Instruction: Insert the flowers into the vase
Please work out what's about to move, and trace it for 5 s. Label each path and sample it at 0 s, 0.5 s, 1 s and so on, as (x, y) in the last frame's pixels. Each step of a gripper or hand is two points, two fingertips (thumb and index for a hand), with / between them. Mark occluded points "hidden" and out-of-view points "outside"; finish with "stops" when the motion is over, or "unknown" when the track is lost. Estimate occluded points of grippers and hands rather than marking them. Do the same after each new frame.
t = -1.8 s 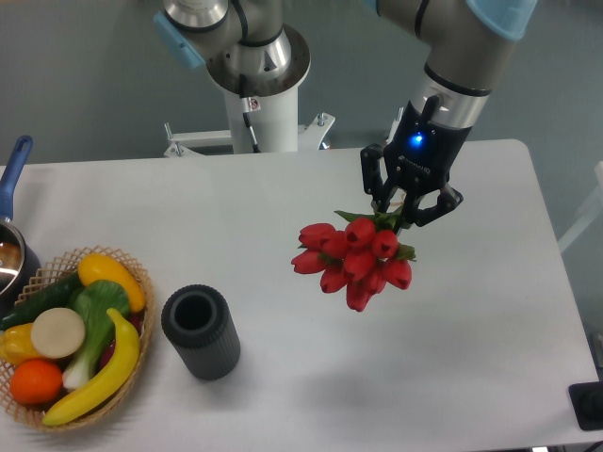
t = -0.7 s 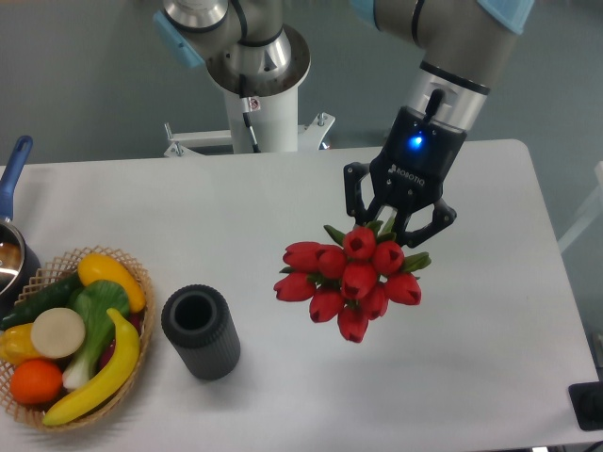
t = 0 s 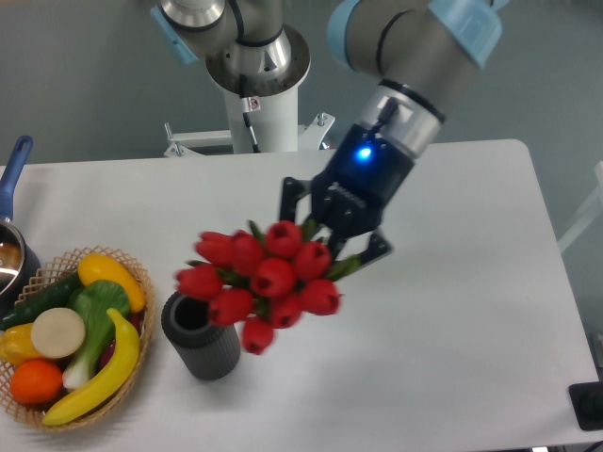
bouquet of red tulips: (267, 282) (167, 268) (101, 254) (97, 255) (107, 265) (121, 279) (130, 286) (145, 291) (155, 294) (161, 297) (166, 300)
gripper: (300, 297)/(278, 281) (197, 301)/(179, 280) (131, 291)/(117, 268) (127, 292)/(115, 269) (135, 301)/(123, 278) (147, 315)/(135, 292) (152, 316)/(139, 292) (165, 316)/(153, 293) (173, 317)/(160, 295) (176, 321)/(163, 298) (178, 322)/(165, 298)

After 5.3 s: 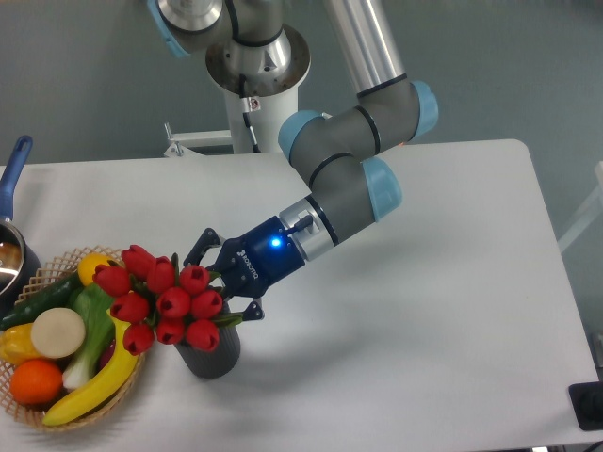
bouquet of red tulips: (169, 301) (177, 300) (185, 296) (189, 298) (187, 306) (193, 290) (198, 288) (201, 290) (193, 294) (192, 288) (188, 264)
dark grey ribbed vase: (202, 331) (202, 331) (202, 331) (206, 330) (217, 328) (223, 327) (223, 327) (223, 327) (223, 327) (223, 322) (220, 302)
human hand: outside outside outside outside outside outside outside outside outside (217, 415)/(232, 392) (207, 373)/(209, 344)
gripper: (180, 323)/(166, 300) (193, 327)/(178, 303) (195, 327)/(178, 300) (202, 332)/(177, 291) (208, 335)/(177, 284) (225, 338)/(190, 286) (238, 332)/(200, 282) (274, 312)/(230, 268) (322, 283)/(272, 247) (412, 233)/(352, 215) (469, 196)/(410, 181)

